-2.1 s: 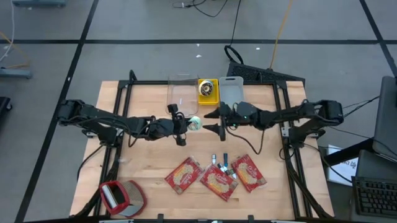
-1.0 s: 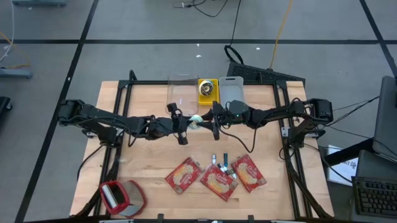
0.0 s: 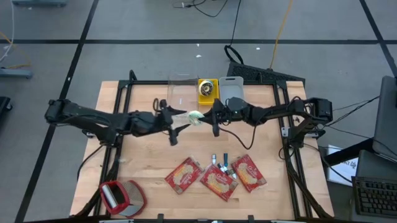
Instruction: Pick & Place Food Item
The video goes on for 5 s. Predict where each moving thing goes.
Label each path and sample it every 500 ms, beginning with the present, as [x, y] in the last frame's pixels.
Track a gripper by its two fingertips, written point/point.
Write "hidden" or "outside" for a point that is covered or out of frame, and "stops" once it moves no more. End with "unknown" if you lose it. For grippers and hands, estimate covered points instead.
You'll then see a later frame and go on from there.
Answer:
white-green tape roll: [195, 118] [201, 103] [207, 89] [207, 91] [208, 93] stops
robot's left gripper: [186, 112]/[190, 124] [182, 123]/[181, 136] stops
robot's right gripper: [198, 118]/[198, 117] [205, 101]/[205, 101] [211, 89]/[212, 88] [211, 95]/[211, 94] [210, 95]/[210, 95] [211, 97]/[211, 93] [210, 92]/[212, 86] [216, 89]/[219, 83] [226, 133]/[225, 126] [234, 161]/[230, 153] [244, 160]/[242, 152]

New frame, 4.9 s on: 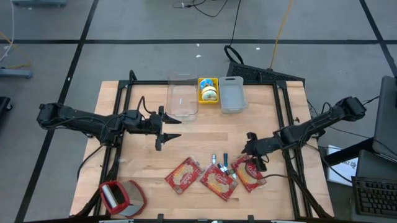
red snack packet: [249, 173] [249, 173] [248, 173] [245, 170] [233, 154] [218, 130] [216, 128] [213, 126] [211, 125] [211, 125] [202, 115]
dark blue small tube: [225, 160] [225, 160] [225, 160] [225, 160] [222, 157] [210, 150] stops
robot's left gripper: [181, 123]/[181, 134] [181, 122]/[181, 134] [181, 122]/[181, 134] [181, 122]/[181, 134] [181, 120]/[182, 131] [181, 114]/[183, 125] [194, 117]/[196, 127] [202, 117]/[204, 128] [202, 116]/[205, 127] [204, 117]/[206, 124] [201, 113]/[201, 113]
robot's right gripper: [243, 162]/[242, 154] [245, 163]/[243, 155] [244, 162]/[242, 157] [242, 155]/[242, 155] [233, 141]/[233, 140] [224, 127]/[224, 127] [218, 120]/[218, 120] stops

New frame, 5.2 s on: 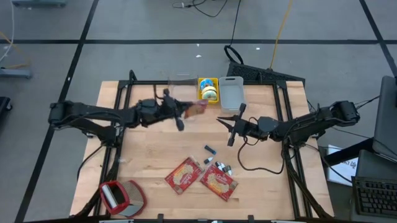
red snack packet: [195, 109] [191, 105] [186, 102] [185, 102] stops
robot's left gripper: [192, 102]/[192, 102] [183, 88]/[183, 88] [182, 91]/[182, 91] [178, 96]/[178, 96] [180, 99]/[180, 99] [178, 95]/[179, 96] [176, 88]/[179, 93] [182, 101]/[183, 109] [185, 124]/[185, 132] stops
robot's right gripper: [217, 118]/[217, 117] [217, 120]/[218, 117] [217, 120]/[218, 117] [217, 120]/[218, 117] [217, 120]/[218, 117] [217, 120]/[218, 117] [217, 119]/[218, 116] [217, 119]/[218, 116] [218, 149]/[217, 146] [217, 178]/[212, 168] [214, 175]/[209, 167]

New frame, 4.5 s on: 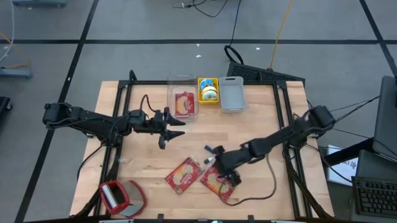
red snack packet: [219, 182] [219, 182] [219, 182] [219, 181] [219, 180] [219, 179] [220, 181] [220, 181] [220, 179] [218, 173] [205, 150]
small black-and-white bottle: hidden hidden hidden hidden [233, 160] [243, 155] stops
robot's right gripper: [217, 178]/[212, 168] [214, 175]/[209, 167] [216, 173]/[213, 167] [214, 169]/[214, 168] [214, 168]/[210, 160] [218, 166]/[215, 157] [223, 167]/[220, 159] [225, 168]/[224, 162] [225, 165]/[224, 164] [221, 158]/[221, 158] [216, 143]/[216, 143]

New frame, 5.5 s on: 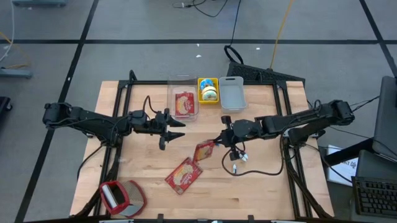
red snack packet: [204, 151] [210, 148] [219, 145] [225, 141] [223, 126] [219, 121] [219, 120] [217, 119] [217, 119] [217, 119] [214, 116]
dark blue small tube: [213, 144] [215, 138] stops
robot's left gripper: [185, 126]/[184, 134] [185, 126]/[184, 134] [185, 126]/[184, 134] [185, 126]/[184, 134] [185, 126]/[184, 134] [185, 125]/[185, 133] [184, 115]/[185, 123] [199, 110]/[203, 120] [211, 105]/[215, 116] [213, 107]/[217, 118] [215, 109]/[219, 117]
robot's right gripper: [213, 142]/[213, 142] [220, 135]/[220, 135] [232, 130]/[232, 130] [238, 127]/[238, 127] [235, 113]/[235, 113] [231, 111]/[231, 111] [230, 110]/[230, 110] [228, 110]/[228, 110] stops

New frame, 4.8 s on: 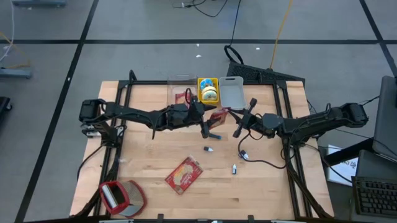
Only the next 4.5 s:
red snack packet: [216, 119] [211, 111] [205, 104] [199, 97] [191, 99] [185, 102] stops
robot's left gripper: [215, 108]/[219, 118] [216, 110]/[217, 114] [215, 106]/[215, 106] [198, 90]/[198, 90] [183, 89]/[183, 89] [182, 94]/[182, 95] [185, 97]/[185, 97] [182, 97]/[182, 98] [175, 88]/[179, 92] [178, 91]/[183, 99]

